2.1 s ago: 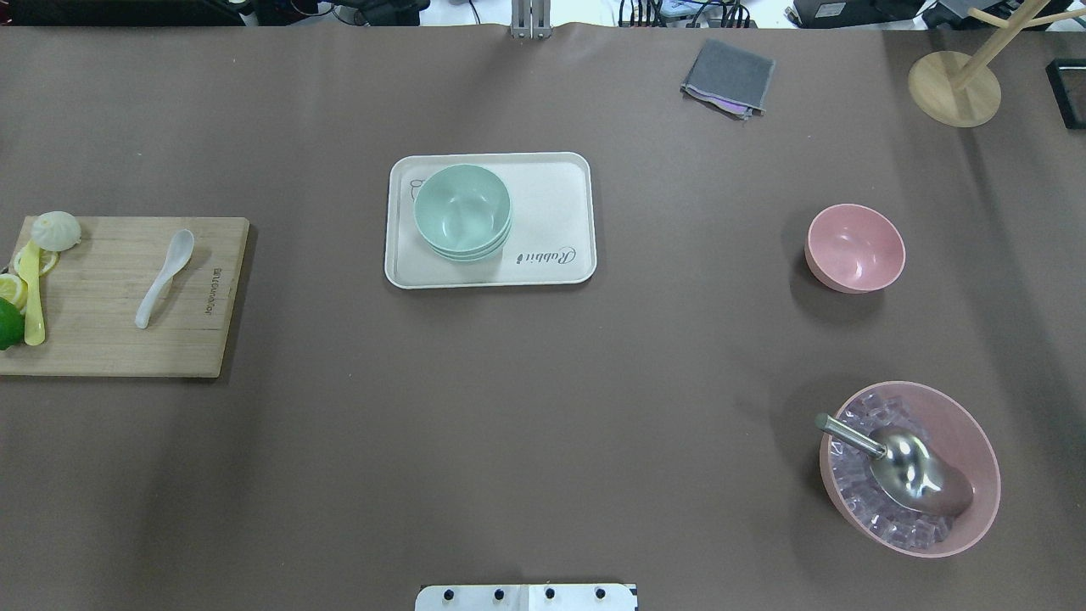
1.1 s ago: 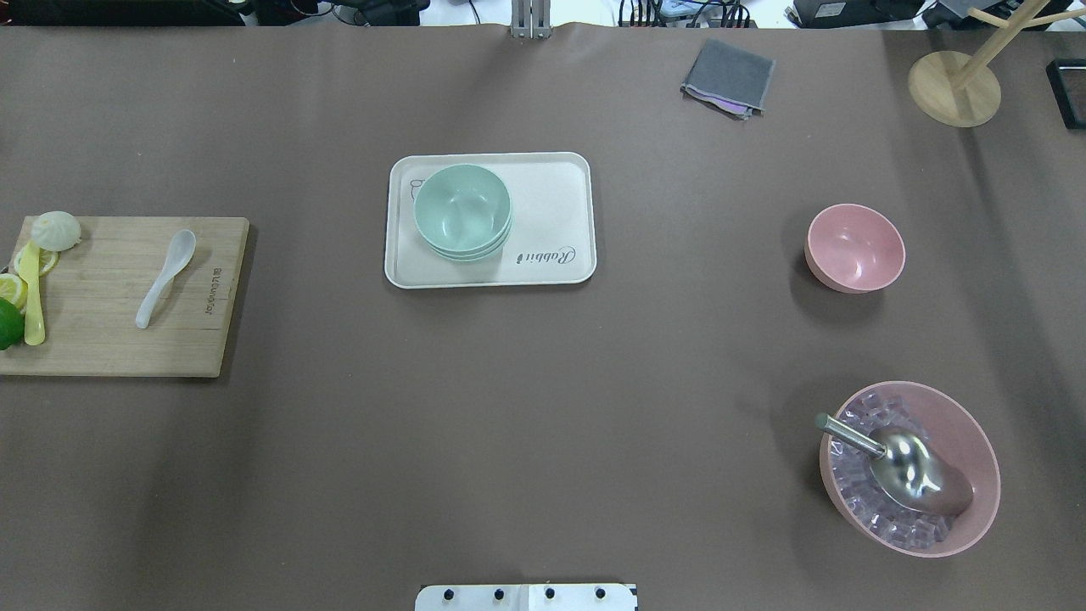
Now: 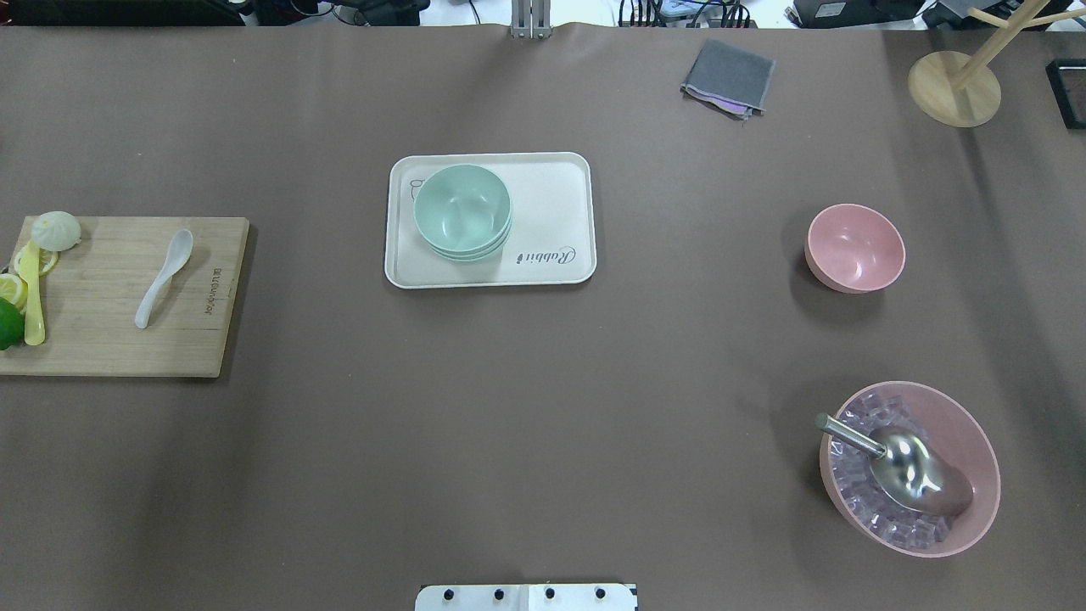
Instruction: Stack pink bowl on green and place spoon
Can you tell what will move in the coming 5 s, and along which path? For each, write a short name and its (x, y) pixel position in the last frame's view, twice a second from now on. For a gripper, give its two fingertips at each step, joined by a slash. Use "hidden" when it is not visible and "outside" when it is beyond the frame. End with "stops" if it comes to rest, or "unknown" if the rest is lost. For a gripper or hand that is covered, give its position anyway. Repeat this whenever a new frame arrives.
robot's left gripper: outside outside outside outside outside outside outside outside (8, 163)/(65, 179) (63, 184)/(119, 200) (59, 180)/(119, 195)
robot's right gripper: outside outside outside outside outside outside outside outside (1067, 174)/outside (967, 185)/(1022, 180) (895, 223)/(950, 216)

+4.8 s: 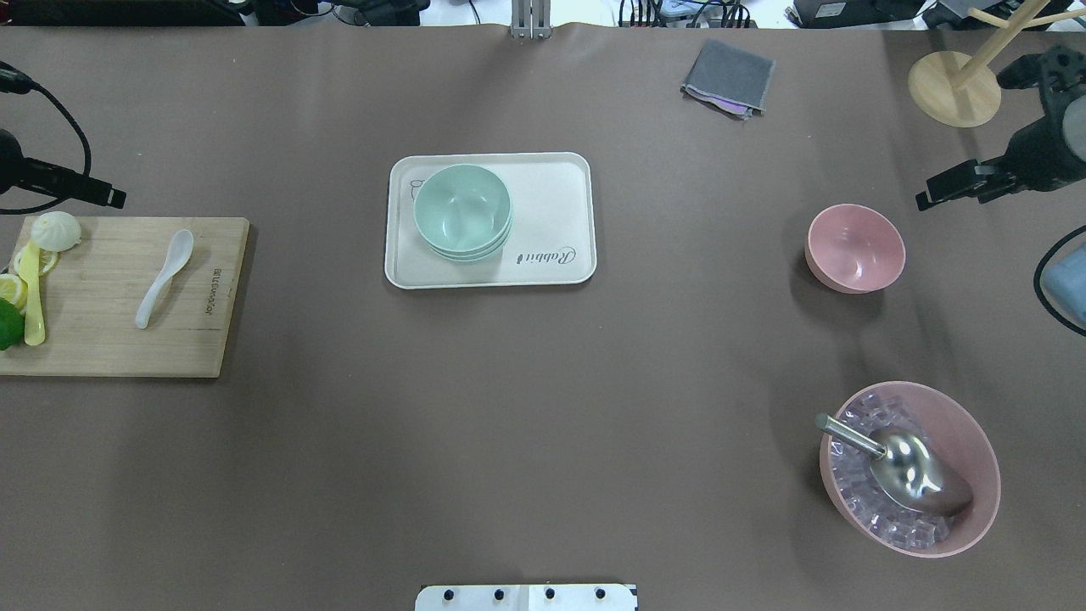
small pink bowl: (855, 248) (855, 248) (856, 247) (869, 237) (843, 192) (813, 145) (798, 128) (791, 126) (781, 123) (749, 120) (702, 122)
white soup spoon: (166, 273) (166, 273) (166, 273) (166, 273) (166, 273) (166, 273) (166, 273) (166, 273) (167, 272) (170, 262) (175, 250)
robot's left gripper: (63, 184)/(121, 200) (58, 180)/(118, 194) (59, 182)/(118, 196) (61, 183)/(119, 197) (75, 202)/(133, 217) (100, 256)/(154, 273) (118, 288)/(164, 304) (135, 282)/(178, 297) (157, 287)/(169, 291) (164, 286)/(173, 290) (170, 264)/(179, 266)
robot's right gripper: (920, 204)/(976, 197) (883, 243)/(935, 234) (873, 261)/(910, 254) (899, 237)/(902, 236) (882, 185)/(884, 185) (846, 151)/(848, 152) (827, 139)/(829, 140) (822, 140)/(824, 140) (820, 141)/(822, 142) (811, 135)/(813, 136) (740, 140)/(742, 141)

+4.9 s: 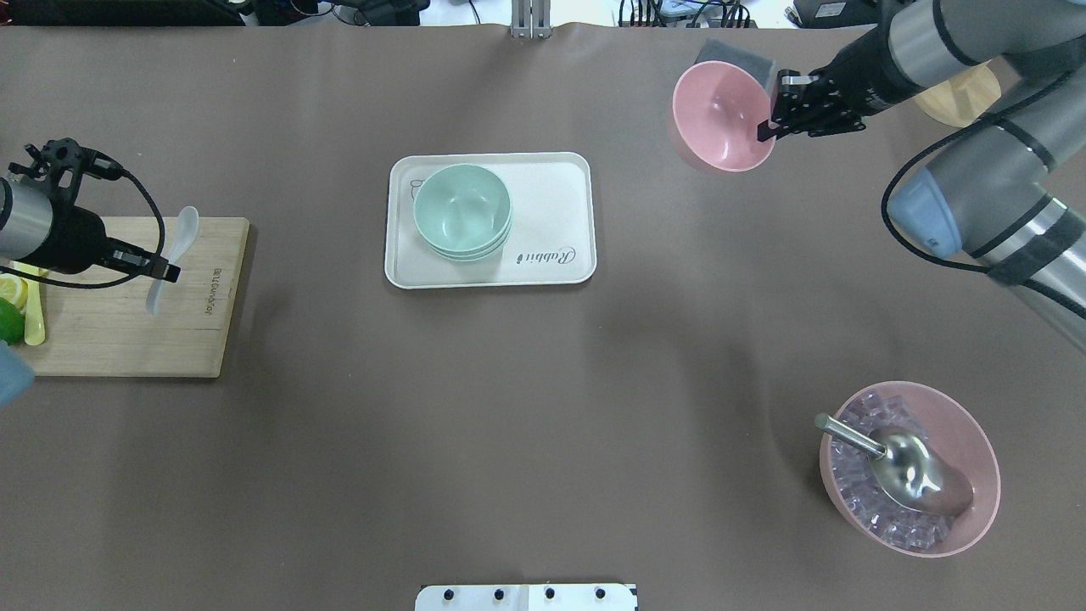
small pink bowl: (723, 117) (615, 141) (530, 160) (473, 175) (464, 182) (461, 188) (461, 194) stops
white soup spoon: (173, 255) (184, 233) (190, 223) (192, 222) (192, 222) (191, 223) (190, 223) (189, 224) (217, 207) (278, 186) (369, 190)
robot's left gripper: (168, 270)/(177, 273) (182, 245)/(192, 246) (188, 241)/(198, 242) (188, 241)/(198, 242) (188, 241)/(198, 242) (188, 241)/(198, 242) (187, 242)/(197, 243) (186, 243)/(195, 243) (197, 237)/(207, 237) (277, 204)/(287, 201) (377, 212)/(388, 209)
robot's right gripper: (758, 136)/(761, 137) (654, 159)/(656, 160) (565, 171)/(568, 172) (518, 191)/(521, 192) (509, 198)/(512, 198) (508, 202)/(511, 203) (507, 203)/(510, 204) (501, 201)/(518, 206) (481, 186)/(541, 206) (538, 153)/(598, 175) (641, 136)/(699, 150)

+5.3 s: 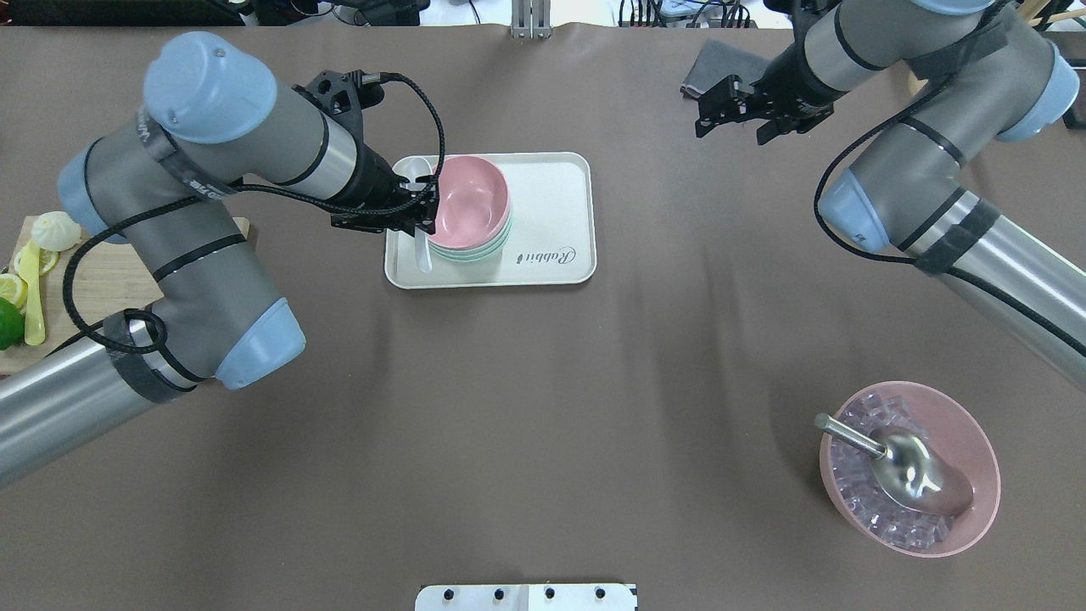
white soup spoon: (416, 207) (446, 216) (456, 229) stops
robot's left gripper: (419, 229)/(430, 226) (449, 231)/(461, 229) (443, 219)/(480, 213) (372, 194)/(435, 195) (245, 159)/(312, 163) (49, 168)/(124, 173) outside outside outside stops
robot's right gripper: (697, 131)/(753, 138) (739, 126)/(793, 130) (755, 129)/(808, 128) (826, 120)/(879, 114) (957, 139)/(1012, 128) (1058, 178)/outside outside outside outside outside outside

